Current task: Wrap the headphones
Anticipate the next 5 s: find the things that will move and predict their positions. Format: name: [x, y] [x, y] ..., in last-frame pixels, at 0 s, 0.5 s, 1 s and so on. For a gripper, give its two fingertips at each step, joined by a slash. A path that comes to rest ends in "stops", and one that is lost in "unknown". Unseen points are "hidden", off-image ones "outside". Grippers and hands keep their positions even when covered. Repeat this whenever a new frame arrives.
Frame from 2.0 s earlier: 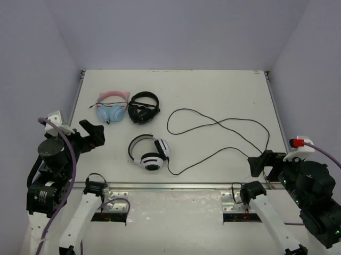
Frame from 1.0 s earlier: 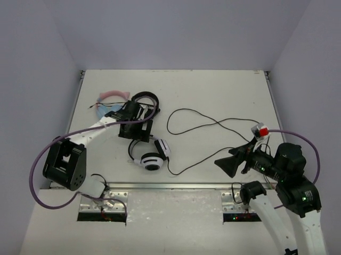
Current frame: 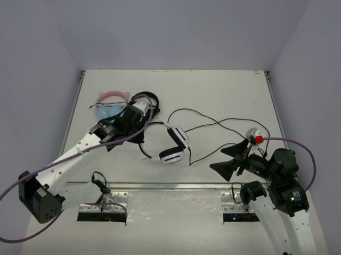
white and black headphones: [165, 142] [161, 124] [160, 107] [162, 119] [175, 150] [185, 163] [186, 167] [187, 169] [187, 172] [183, 165] [181, 152]
black headphone cable: [225, 136] [224, 138] [224, 136] [222, 137] [220, 141] [219, 142] [218, 142] [219, 142] [219, 143] [219, 142] [218, 140]
robot's left gripper: [142, 137]/[142, 137] [137, 121]/[137, 121] [135, 104]/[135, 104] [131, 115]/[131, 115] [159, 133]/[159, 133] [172, 142]/[172, 142] [174, 146]/[174, 146] [174, 148]/[174, 148] [176, 152]/[176, 152] [171, 144]/[171, 144] [160, 132]/[160, 132]
robot's right gripper: [211, 164]/[221, 150] [195, 151]/[201, 138] [181, 160]/[183, 154] [202, 140]/[202, 139] [195, 145]/[195, 145] [196, 142]/[196, 142] [195, 138]/[195, 137] [192, 137]/[193, 136] stops

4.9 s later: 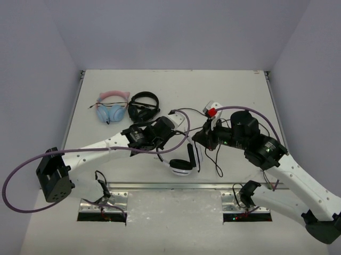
white and black headphones: [180, 154] [182, 146] [187, 157] [192, 171] [190, 172] [185, 164] [184, 145] [178, 117] [169, 92] [163, 80] [166, 102]
black headphone cable: [218, 140] [218, 138] [218, 139] [219, 142] [219, 143] [218, 142] [216, 137] [213, 129] [209, 129] [205, 134] [205, 142]
robot's left gripper: [162, 137]/[162, 137] [158, 131]/[158, 131] [167, 145]/[167, 145] [176, 153]/[176, 153] [176, 156]/[176, 156] [171, 144]/[171, 144] [161, 126]/[162, 126] [151, 107]/[151, 107] [140, 89]/[140, 89] [131, 79]/[131, 79] [138, 97]/[138, 97]
robot's right gripper: [192, 137]/[192, 137] [192, 131]/[192, 131] [194, 130]/[195, 130] [194, 133]/[194, 133] [191, 141]/[191, 141] [187, 140]/[187, 139] [182, 141]/[183, 139] [176, 149]/[176, 148] [173, 160]/[173, 160] [165, 175]/[165, 175] [162, 171]/[163, 171]

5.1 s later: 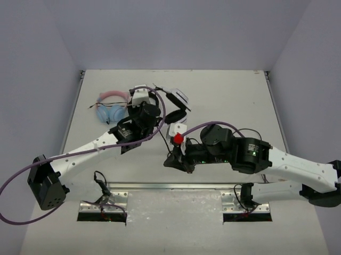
white and black headphones: [167, 106] [175, 143] [183, 159] [184, 159] [182, 152] [186, 76] [175, 60] [169, 103] [180, 154] [179, 154] [171, 139]
black headphone cable: [205, 143] [201, 158] [213, 146] [212, 146] [206, 147] [193, 124] [184, 128] [187, 145] [200, 147] [196, 143] [196, 134]
robot's left gripper: [140, 105]/[141, 105] [155, 131]/[155, 131] [166, 151]/[166, 151] [164, 151]/[164, 151] [159, 131]/[160, 131] [150, 69]/[150, 69] [142, 50]/[142, 50] [144, 104]/[145, 104] [161, 143]/[161, 143] [158, 140]/[158, 140] [150, 125]/[150, 125]
robot's right gripper: [163, 165]/[164, 164] [176, 137]/[177, 137] [203, 107]/[203, 107] [203, 114]/[204, 114] [187, 136]/[188, 134] [166, 160]/[166, 160] [164, 186]/[164, 185] [172, 153]/[172, 153] [206, 106]/[207, 105] [209, 96]/[210, 96] [209, 84]/[209, 84]

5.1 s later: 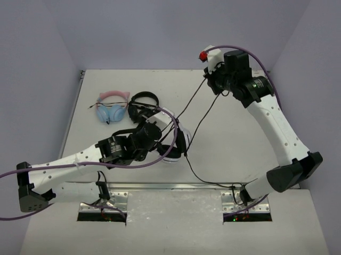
white and black headphones: [169, 137] [169, 131] [169, 123] [173, 128] [180, 136] [184, 123] [186, 104] [167, 64] [165, 44] [153, 90] [174, 128]
black headphone cable: [196, 133] [195, 128] [195, 127] [200, 129] [205, 131] [201, 129] [190, 127] [171, 110] [169, 108] [169, 137] [192, 146]
robot's left gripper: [149, 122]/[149, 122] [151, 114]/[151, 115] [147, 95]/[147, 95] [161, 114]/[161, 114] [165, 116]/[165, 116] [166, 112]/[166, 112] [157, 86]/[157, 86] [134, 56]/[134, 55] [133, 46]/[133, 46] [121, 89]/[122, 89] [156, 130]/[156, 130]
robot's right gripper: [209, 83]/[209, 83] [208, 85]/[209, 85] [208, 95]/[209, 95] [220, 92]/[220, 92] [230, 100]/[230, 100] [227, 99]/[227, 99] [175, 119]/[176, 119] [152, 132]/[152, 132] [159, 165]/[159, 165] [155, 166]/[155, 166] [174, 116]/[175, 116]

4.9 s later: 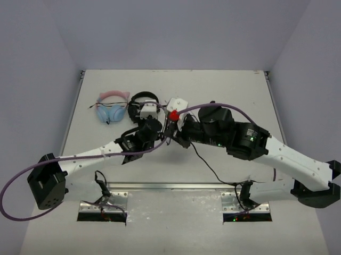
white and black headphones: [172, 122] [179, 144] [182, 162] [176, 169] [179, 159] [185, 137] [201, 98] [197, 85] [188, 89] [179, 106] [175, 134]
black headphone cable: [192, 145] [194, 148] [193, 156] [191, 158] [193, 150] [196, 137] [200, 123] [197, 117] [188, 118] [180, 124] [180, 136]
robot's left gripper: [149, 117]/[149, 117] [156, 141]/[157, 141] [164, 149]/[164, 149] [155, 151]/[156, 151] [158, 138]/[159, 139] [160, 123]/[160, 123] [169, 81]/[169, 81] [178, 62]/[179, 62] [166, 72]/[167, 72] [152, 106]/[153, 106] [155, 131]/[156, 131]
robot's right gripper: [164, 132]/[164, 132] [190, 112]/[190, 112] [187, 119]/[187, 119] [195, 122]/[195, 122] [204, 119]/[205, 119] [207, 114]/[207, 114] [178, 138]/[179, 138] [182, 158]/[182, 158] [177, 144]/[177, 144] [177, 128]/[178, 127] [192, 126]/[192, 126]

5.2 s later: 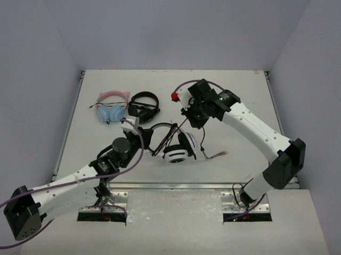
white and black headphones: [173, 143] [169, 139] [173, 119] [171, 104] [163, 89] [157, 99] [161, 122] [170, 148] [174, 164] [179, 153] [183, 141]
black headphone cable: [180, 140] [177, 136] [172, 118] [165, 112] [159, 99] [151, 107] [154, 126] [165, 148] [173, 160] [177, 149] [180, 137]
robot's left gripper: [152, 130]/[152, 130] [145, 124]/[146, 124] [145, 103]/[145, 103] [139, 92]/[139, 92] [131, 83]/[131, 82] [123, 90]/[124, 89] [135, 115]/[136, 115] [155, 139]/[155, 139] [160, 143]/[161, 144] [166, 133]/[167, 133] [174, 119]/[175, 119]
robot's right gripper: [193, 125]/[193, 124] [188, 124]/[191, 121] [175, 127]/[178, 124] [161, 138]/[162, 137] [150, 153]/[150, 153] [137, 166]/[137, 165] [155, 153]/[155, 153] [180, 149]/[180, 148] [192, 147]/[195, 141] [199, 152]/[210, 141] [205, 143]/[221, 136]

